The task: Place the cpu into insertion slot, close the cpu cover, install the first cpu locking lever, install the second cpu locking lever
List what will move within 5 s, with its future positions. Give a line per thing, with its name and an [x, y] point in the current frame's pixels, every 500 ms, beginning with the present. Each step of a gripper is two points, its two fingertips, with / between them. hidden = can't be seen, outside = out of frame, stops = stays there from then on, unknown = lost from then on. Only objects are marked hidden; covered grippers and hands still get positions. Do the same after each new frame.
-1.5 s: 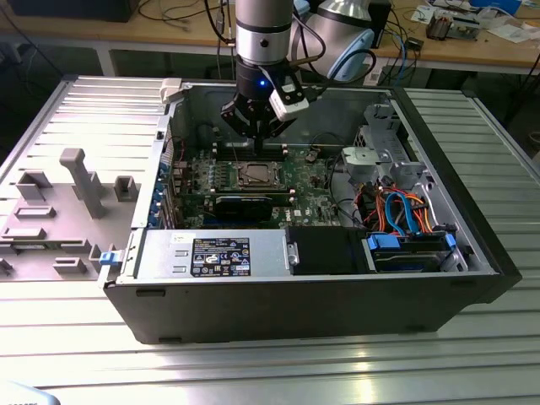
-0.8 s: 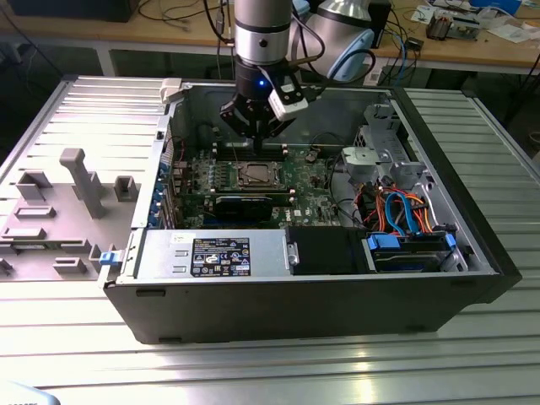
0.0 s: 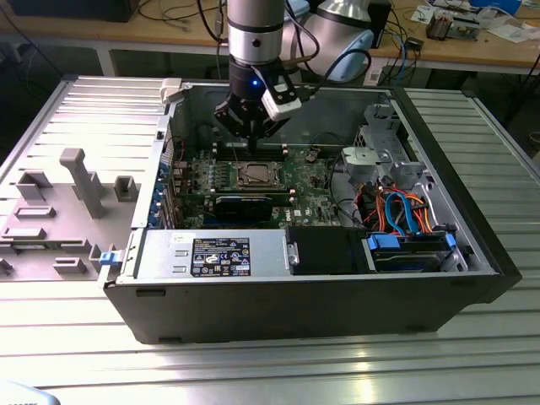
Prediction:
gripper: [253, 154]/[252, 154] [250, 154]/[250, 154] [248, 154]/[248, 154] [247, 154]/[247, 154] [246, 154]/[246, 154] [245, 154]/[244, 154] [243, 154]/[243, 154] stops

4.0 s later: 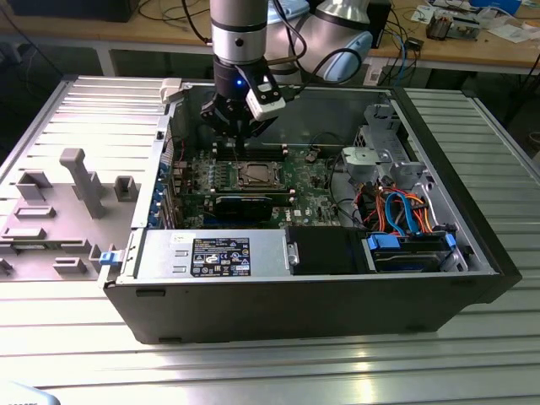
gripper: [241, 154]/[240, 154] [240, 154]/[239, 154] [239, 154]/[239, 154] [239, 154]/[239, 154] [238, 153]/[238, 153] [234, 153]/[234, 153] [233, 153]/[232, 153] [231, 153]/[231, 153] stops

